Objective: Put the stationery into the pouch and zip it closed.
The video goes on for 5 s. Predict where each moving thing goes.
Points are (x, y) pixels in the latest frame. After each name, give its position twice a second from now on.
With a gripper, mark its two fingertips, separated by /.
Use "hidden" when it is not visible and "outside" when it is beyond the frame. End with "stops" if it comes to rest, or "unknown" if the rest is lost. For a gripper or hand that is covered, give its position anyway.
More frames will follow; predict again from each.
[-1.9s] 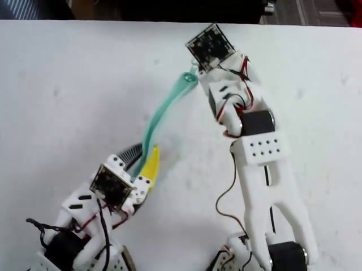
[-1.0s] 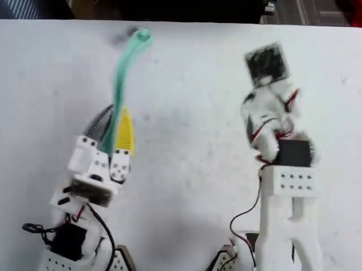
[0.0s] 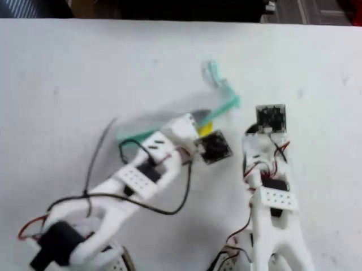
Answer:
translucent teal zipper pouch: (176, 122) (173, 137) (169, 154) (167, 166) (167, 166) (168, 166) (170, 165) (171, 160) (171, 155) (171, 150) (171, 148)
left gripper: (212, 111)/(214, 119) (207, 147)/(210, 155) (200, 177)/(204, 185) (186, 170)/(189, 176) (134, 142)/(135, 149) (102, 135)/(101, 144) (120, 137)/(118, 144) (111, 129)/(110, 134) (78, 110)/(81, 112) (46, 92)/(51, 90) (43, 109)/(48, 107)
right gripper: (256, 124)/(262, 125) (258, 124)/(264, 125) (259, 124)/(264, 125) (258, 126)/(264, 126) (254, 135)/(259, 135) (243, 145)/(248, 145) (231, 144)/(236, 142) (233, 133)/(238, 132) (242, 133)/(247, 131) (251, 132)/(256, 131) (257, 146)/(262, 144)

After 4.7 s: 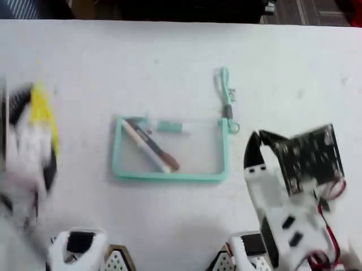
left gripper: (33, 84)/(39, 81) (49, 126)/(54, 124) (66, 167)/(68, 168) (88, 136)/(90, 138) (106, 152)/(111, 154) (106, 167)/(111, 168) (106, 173)/(111, 174) stops
right gripper: (255, 132)/(260, 130) (258, 155)/(264, 154) (262, 179)/(267, 177) (233, 141)/(238, 140) (221, 148)/(226, 147) (221, 176)/(226, 174) (221, 187)/(226, 186) stops

